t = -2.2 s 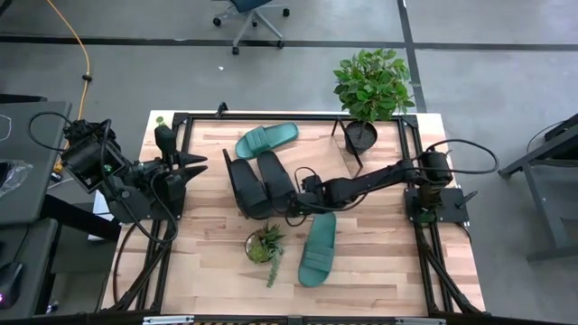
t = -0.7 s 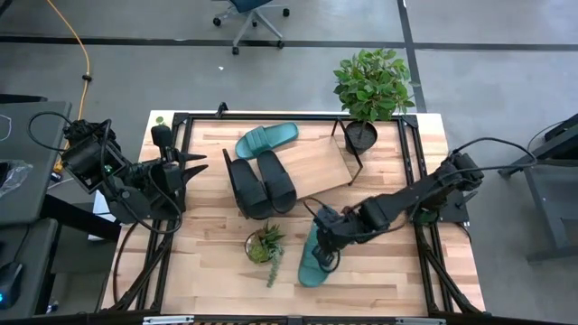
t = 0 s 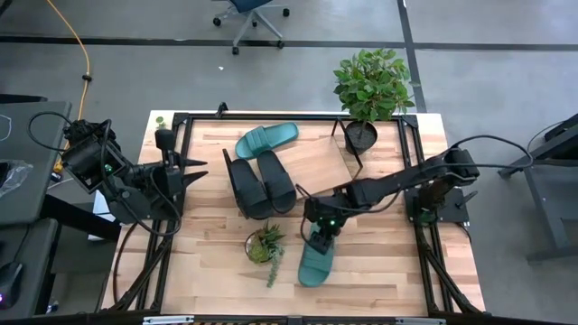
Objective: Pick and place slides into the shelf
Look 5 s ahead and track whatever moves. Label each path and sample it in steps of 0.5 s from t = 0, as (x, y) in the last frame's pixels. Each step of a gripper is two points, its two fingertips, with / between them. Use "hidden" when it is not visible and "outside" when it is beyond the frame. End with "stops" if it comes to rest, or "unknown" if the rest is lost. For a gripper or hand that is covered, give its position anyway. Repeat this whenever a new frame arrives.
teal slide sandal: (318, 249) (318, 249) (318, 249) (318, 251) (319, 254) (316, 243) (307, 209) (304, 176) (303, 164) (303, 157) (301, 157)
robot's right gripper: (315, 247)/(319, 239) (318, 248)/(322, 241) (313, 256)/(316, 249) (315, 256)/(316, 253) (316, 262)/(316, 262) (311, 249)/(311, 249) (303, 205)/(303, 205) (303, 170)/(303, 170) (307, 159)/(307, 159) (308, 152)/(308, 152) (306, 150)/(306, 150)

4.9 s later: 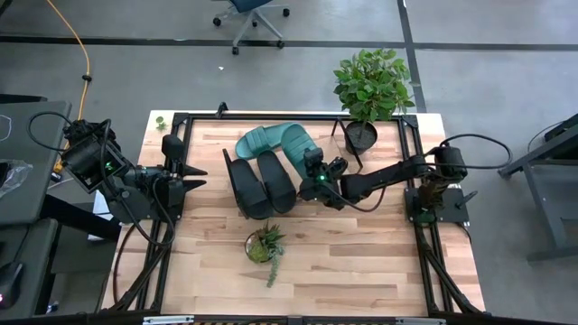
teal slide sandal: (302, 156) (300, 159) (299, 162) (297, 164) (296, 164) (298, 166) (299, 169) stops
robot's right gripper: (306, 150)/(306, 150) (307, 152)/(307, 152) (305, 153)/(305, 153) (298, 156)/(298, 156) (299, 154)/(299, 154) (298, 154)/(299, 156) (295, 156)/(297, 160) (295, 160)/(297, 164) (298, 162)/(301, 166) (296, 170)/(299, 174) (296, 192)/(301, 192)

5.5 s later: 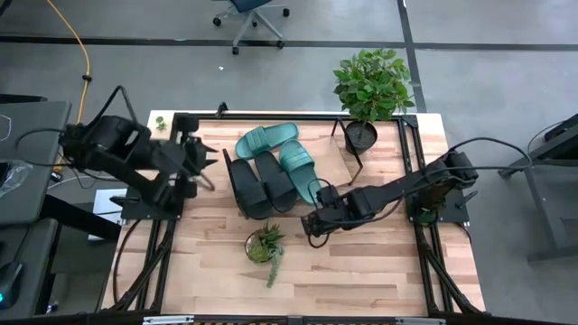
robot's left gripper: (217, 154)/(217, 161) (220, 147)/(221, 154) (220, 147)/(220, 153) (219, 147)/(219, 154) (218, 147)/(218, 154) (218, 147)/(218, 154) (219, 139)/(219, 146) (237, 132)/(237, 138) (250, 130)/(250, 134) (240, 124)/(241, 128) (238, 133)/(239, 136)
robot's right gripper: (316, 217)/(322, 215) (321, 207)/(322, 206) (320, 204)/(320, 204) (320, 211)/(320, 211) (316, 204)/(316, 204) (318, 209)/(318, 209) (319, 231)/(319, 231) (323, 202)/(323, 202) (339, 191)/(339, 191) (347, 184)/(348, 184) (349, 172)/(350, 172)

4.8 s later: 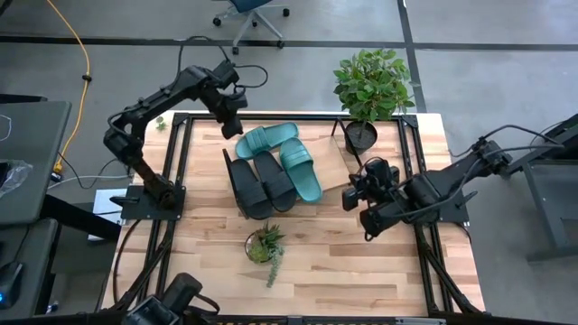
robot's left gripper: (240, 130)/(242, 133) (235, 126)/(238, 128) (233, 132)/(235, 131) (233, 136)/(235, 135) (236, 134)/(241, 132) (240, 141)/(248, 139) (243, 143)/(252, 141) (245, 140)/(253, 137) (245, 140)/(254, 137) (247, 140)/(255, 137) (251, 141)/(259, 138)
robot's right gripper: (350, 176)/(350, 176) (350, 166)/(350, 166) stops

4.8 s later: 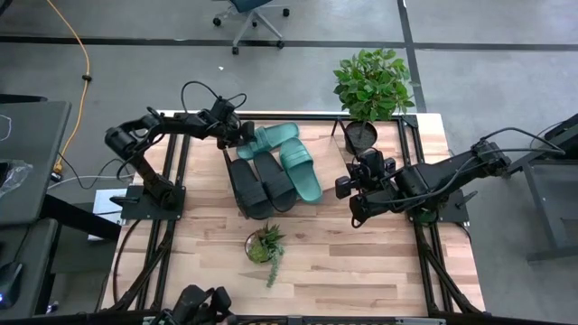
teal slide sandal: (267, 140) (270, 139) (270, 139) (271, 138) (273, 137) (275, 126) (278, 116) (280, 105) (286, 114) (294, 127) (297, 134)
robot's left gripper: (249, 144)/(257, 141) (252, 138)/(260, 134) (253, 137)/(258, 135) (255, 135)/(256, 135) (258, 133)/(258, 133) (264, 127)/(264, 127) (268, 114)/(268, 114) (270, 99)/(270, 99) (273, 105)/(273, 105) (280, 119)/(280, 119) (278, 125)/(278, 125)
robot's right gripper: (347, 165)/(347, 165) (347, 166)/(347, 166) (347, 165)/(347, 165) (347, 165)/(347, 165) (347, 165)/(347, 165) (348, 165)/(348, 165) (348, 165)/(348, 165) (351, 164)/(351, 164) (352, 162)/(352, 162) (352, 162)/(352, 162) (360, 158)/(360, 158)

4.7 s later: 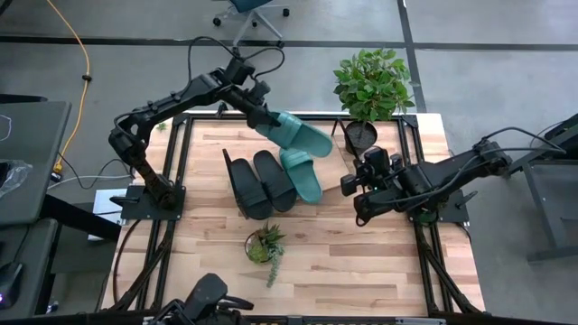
teal slide sandal: (294, 134) (299, 135) (305, 163) (310, 173) (314, 182) (314, 183) (315, 183) (315, 182) (317, 182) (322, 182) (327, 180)
robot's left gripper: (280, 124)/(280, 124) (282, 125)/(282, 125) (286, 152)/(286, 152) (293, 174)/(293, 174) (301, 174)/(301, 174) (301, 174)/(301, 174) (301, 174)/(301, 174) (302, 173)/(302, 173) (305, 171)/(305, 171) (305, 159)/(304, 163) (306, 132)/(305, 137)
robot's right gripper: (354, 161)/(354, 161) (362, 162)/(364, 161) (355, 177)/(366, 172) (349, 198)/(356, 189) (363, 212)/(371, 206) (359, 218)/(360, 217) (347, 214)/(349, 211) (341, 210)/(344, 208) (341, 211)/(342, 210) (348, 217)/(349, 217) (348, 214)/(348, 214)

